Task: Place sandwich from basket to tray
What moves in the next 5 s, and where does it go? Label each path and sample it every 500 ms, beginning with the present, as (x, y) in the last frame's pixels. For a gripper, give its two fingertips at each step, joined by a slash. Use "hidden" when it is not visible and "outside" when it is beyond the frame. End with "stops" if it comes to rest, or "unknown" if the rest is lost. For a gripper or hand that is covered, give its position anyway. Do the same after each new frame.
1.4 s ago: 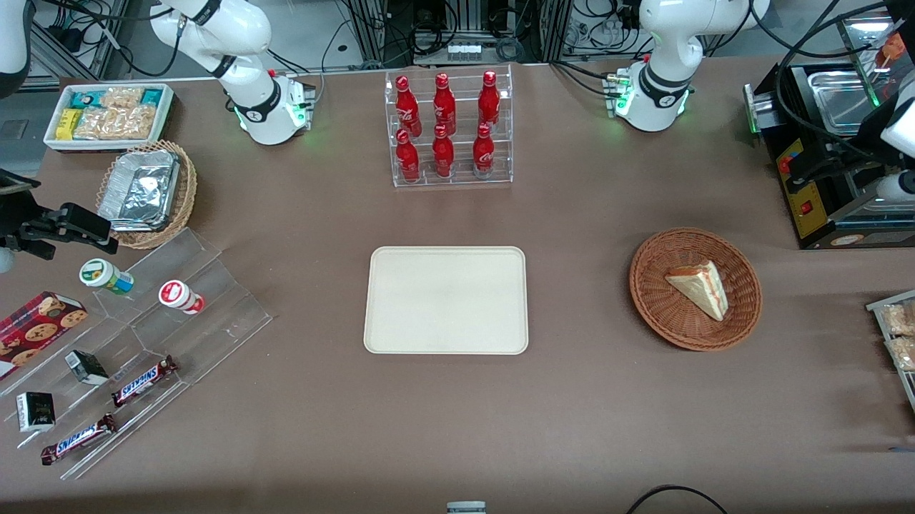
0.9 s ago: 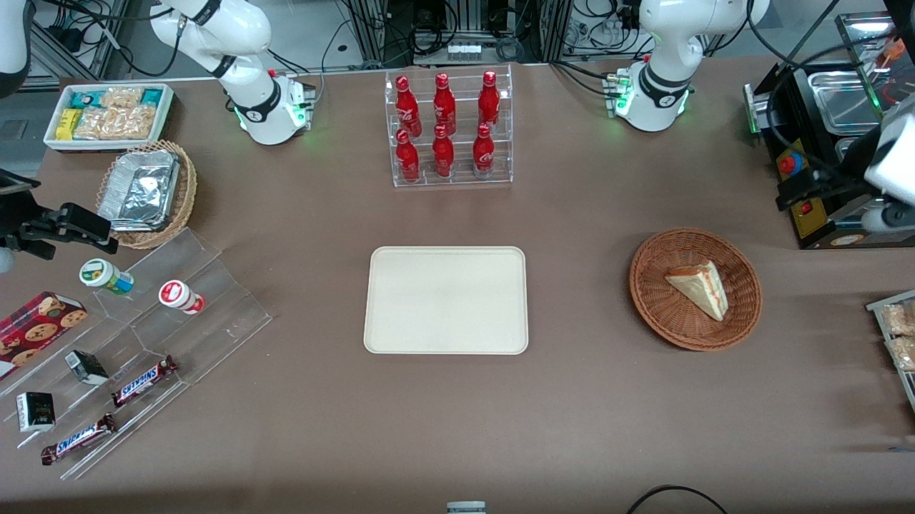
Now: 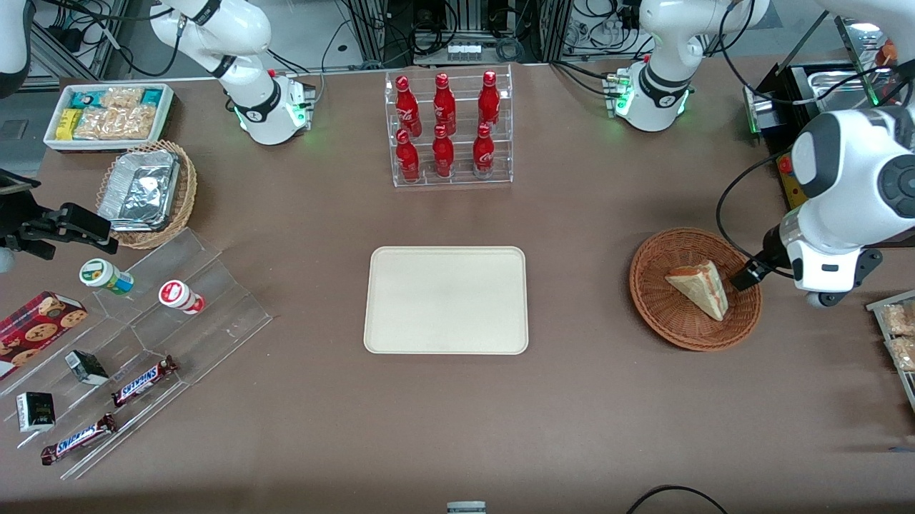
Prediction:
triangular sandwich: (701, 288) (701, 288) (701, 288) (701, 288) (701, 288) (659, 274) (611, 257) (525, 271) (482, 297) stops
gripper: (734, 281)/(766, 251) (724, 296)/(743, 264) (707, 299)/(723, 269) (694, 291)/(711, 262) (696, 285)/(706, 267) (696, 261)/(701, 255) (620, 235)/(626, 231) (510, 239)/(516, 238) (479, 268)/(485, 267) (476, 277)/(482, 276) (476, 284)/(490, 282)

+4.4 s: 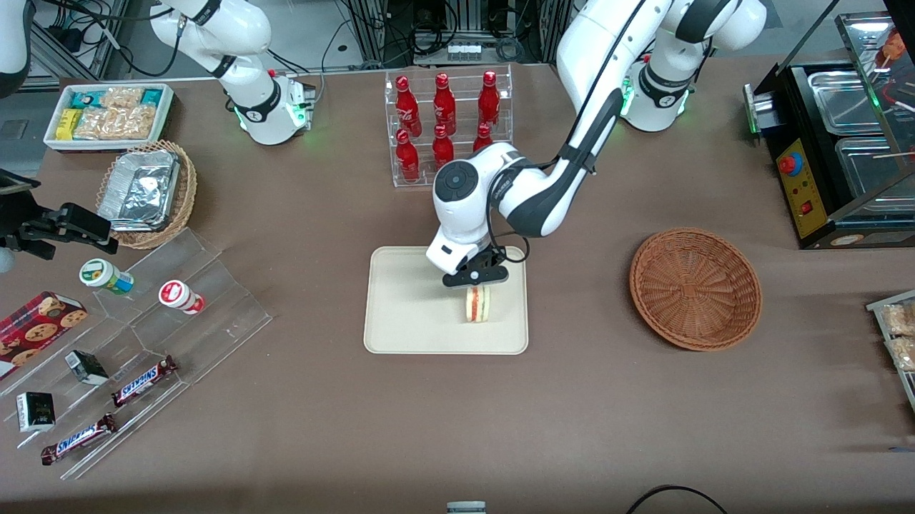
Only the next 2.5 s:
gripper: (475, 275)/(482, 274) (478, 283)/(488, 282) (459, 285)/(497, 278) (522, 253)/(570, 234) (633, 236)/(687, 219) (737, 214)/(792, 203)

